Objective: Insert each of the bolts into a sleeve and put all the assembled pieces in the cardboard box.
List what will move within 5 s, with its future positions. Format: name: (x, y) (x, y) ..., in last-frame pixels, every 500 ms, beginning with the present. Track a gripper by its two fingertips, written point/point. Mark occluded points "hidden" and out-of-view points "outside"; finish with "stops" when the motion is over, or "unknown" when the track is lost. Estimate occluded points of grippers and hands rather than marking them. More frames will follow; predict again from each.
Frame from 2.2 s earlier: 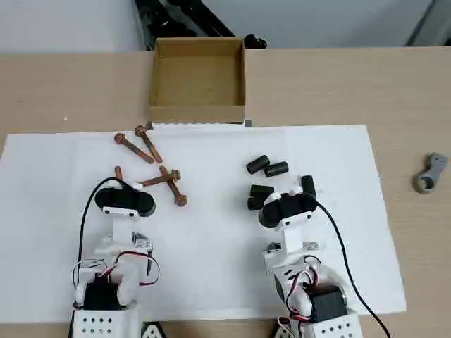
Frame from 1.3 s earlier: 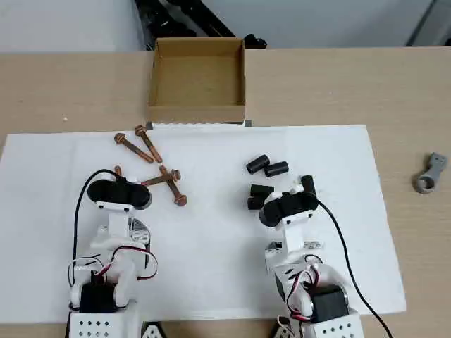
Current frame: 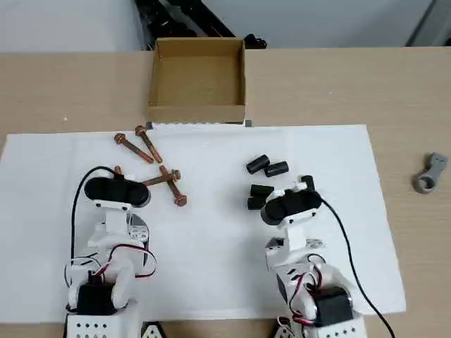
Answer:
rusty bolt: (149, 144) (149, 144) (149, 144) (149, 144) (149, 144) (149, 144) (149, 144) (150, 145) (157, 142) (159, 142) (154, 144)
rusty bolt: (133, 148) (133, 148) (133, 148) (133, 148) (133, 148) (133, 148) (133, 148) (132, 149) (128, 154) stops
left gripper: (127, 201)/(135, 202) (122, 187)/(130, 187) (117, 172)/(125, 173) (111, 158)/(120, 158) (121, 153)/(132, 149) (130, 148)/(143, 140) (135, 147)/(149, 137) (134, 149)/(149, 139) (131, 149)/(147, 138) (140, 139)/(157, 129) (141, 140)/(156, 131)
right gripper: (273, 214)/(280, 212) (280, 202)/(288, 200) (287, 191)/(296, 189) (294, 179)/(303, 177) (282, 170)/(293, 169) (271, 161)/(284, 160) (265, 161)/(280, 159) (264, 165)/(280, 163) (261, 165)/(278, 163) (254, 165)/(272, 162) (253, 168)/(271, 165)

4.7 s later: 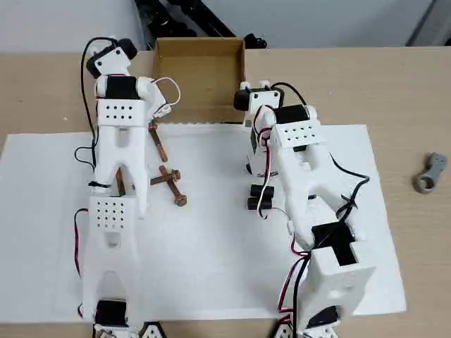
rusty bolt: (158, 142) (152, 145) (152, 145) (153, 145) (151, 138) (144, 146) (143, 156) stops
left gripper: (141, 134)/(158, 123) (141, 144)/(154, 136) (144, 142)/(153, 136) (144, 142)/(153, 136) (143, 130)/(152, 127) (138, 135)/(147, 134) (137, 144)/(146, 143) stops
right gripper: (254, 165)/(272, 162) (252, 170)/(270, 166) (250, 169)/(268, 166) (252, 152)/(271, 150) (250, 153)/(270, 154) (243, 153)/(268, 163) (238, 154)/(268, 168) (237, 154)/(268, 168) (236, 153)/(268, 168) (239, 157)/(266, 166) (235, 161)/(258, 164)

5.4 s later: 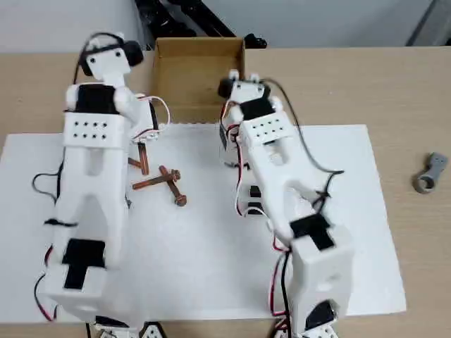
rusty bolt: (142, 153) (146, 134) (149, 116) (178, 100) (212, 100) (227, 102) (237, 104) (229, 105) (209, 106) (228, 113) (248, 120)
black sleeve: (240, 162) (249, 161) (258, 159) (249, 154) (245, 152) (244, 157) (244, 165) (243, 168) stops
left gripper: (137, 141)/(146, 139) (140, 122)/(150, 121) (144, 104)/(154, 104) (173, 89)/(183, 90) (207, 92)/(217, 93) (222, 93)/(233, 96) (231, 94)/(244, 98) (222, 96)/(237, 101) (202, 100)/(216, 104) (222, 106)/(237, 110) (243, 113)/(258, 116)
right gripper: (230, 163)/(249, 163) (239, 165)/(258, 163) (248, 167)/(268, 162) (239, 160)/(259, 157) (236, 157)/(255, 154) (234, 163)/(254, 158) (232, 171)/(252, 163) (232, 174)/(252, 166) stops

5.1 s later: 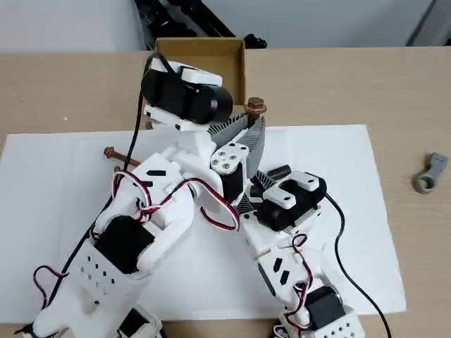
rusty bolt: (252, 121) (242, 123) (244, 116) (242, 125) (245, 141) (242, 158) (240, 139) (233, 92) (225, 70) (222, 76) (219, 90)
black sleeve: (243, 169) (243, 169) (243, 169) (241, 170) (243, 170) (242, 170) (241, 143) (233, 94) (225, 71) (222, 76) (219, 89)
left gripper: (247, 114)/(262, 118) (237, 116)/(252, 119) (239, 108)/(254, 112) (237, 119)/(251, 122) (239, 136)/(254, 140) (234, 142)/(260, 151) (169, 117)/(191, 122) (105, 115)/(119, 116) (89, 130)/(102, 131) (92, 141)/(106, 138) (97, 152)/(113, 146)
right gripper: (233, 174)/(252, 168) (233, 174)/(252, 168) (233, 174)/(252, 168) (231, 176)/(251, 169) (233, 175)/(252, 169) (232, 175)/(252, 169) (231, 147)/(250, 142) (224, 98)/(242, 94) (217, 77)/(234, 73) (214, 79)/(232, 75) (211, 82)/(232, 79)

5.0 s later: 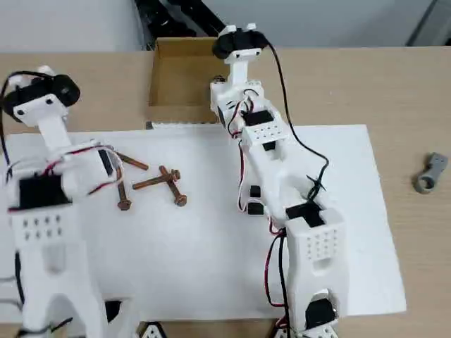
rusty bolt: (127, 158) (127, 158) (127, 158) (127, 158) (125, 160) (125, 161) (127, 158) (133, 136) (119, 134) (111, 137) (112, 143)
rusty bolt: (122, 189) (122, 189) (122, 189) (113, 192) (112, 192) (112, 192) (112, 192) hidden hidden (112, 192) (112, 192)
left gripper: (97, 152)/(113, 146) (103, 160)/(119, 148) (108, 167)/(125, 149) (107, 165)/(121, 150) (109, 164)/(120, 151) (111, 162)/(120, 151) (115, 155)/(124, 147) (122, 128)/(131, 123) (109, 126)/(118, 120) (101, 129)/(110, 123) (101, 135)/(111, 130)
right gripper: (211, 82)/(232, 79) (235, 99)/(253, 98) (258, 115)/(275, 116) (258, 118)/(275, 119) (258, 118)/(275, 119) (259, 124)/(276, 126) (261, 137)/(278, 139) (267, 150)/(285, 155) (263, 152)/(282, 165) (261, 156)/(281, 173) (261, 165)/(283, 182)

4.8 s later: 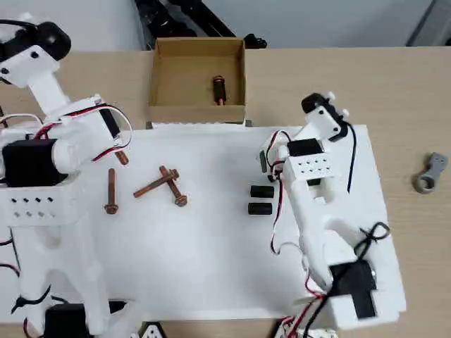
rusty bolt: (112, 143) (112, 143) (112, 143) (112, 143) (112, 143) (115, 129) (127, 128) (160, 109) (196, 108) (233, 108) (244, 127)
black sleeve: (279, 173) (280, 173) hidden hidden (285, 153) (287, 135) (285, 172) (269, 167) (258, 165) (247, 164) (247, 164)
left gripper: (101, 135)/(111, 130) (101, 135)/(111, 130) (101, 135)/(111, 130) (101, 135)/(111, 130) (101, 135)/(111, 130) (106, 119)/(116, 115) (119, 118)/(129, 115) (153, 99)/(164, 99) (190, 97)/(204, 99) (227, 94)/(245, 99) (238, 114)/(255, 118)
right gripper: (262, 161)/(282, 177) (266, 167)/(285, 181) (273, 166)/(289, 178) (276, 159)/(291, 169) (276, 149)/(293, 156) (276, 137)/(297, 137) (274, 177)/(296, 171) (259, 171)/(279, 165) (248, 170)/(267, 164) (237, 169)/(256, 162) (237, 169)/(256, 162)

